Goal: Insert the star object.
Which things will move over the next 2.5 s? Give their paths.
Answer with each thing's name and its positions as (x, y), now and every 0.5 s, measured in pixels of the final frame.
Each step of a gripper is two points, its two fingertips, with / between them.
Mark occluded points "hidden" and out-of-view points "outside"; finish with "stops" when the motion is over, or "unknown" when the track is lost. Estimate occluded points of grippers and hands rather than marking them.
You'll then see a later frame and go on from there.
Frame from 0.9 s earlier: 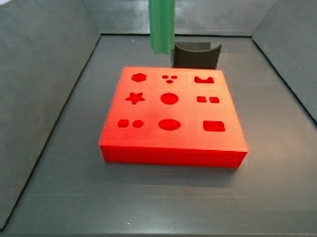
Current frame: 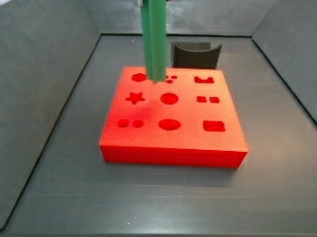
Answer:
green star-shaped peg: (154, 36) (143, 49) (135, 58) (131, 61) (133, 75) (141, 86)
robot gripper: (141, 6)/(167, 1) (131, 26)/(155, 21) (124, 40)/(147, 33) (119, 44)/(142, 36) (123, 58)/(145, 52) (131, 71)/(152, 63)

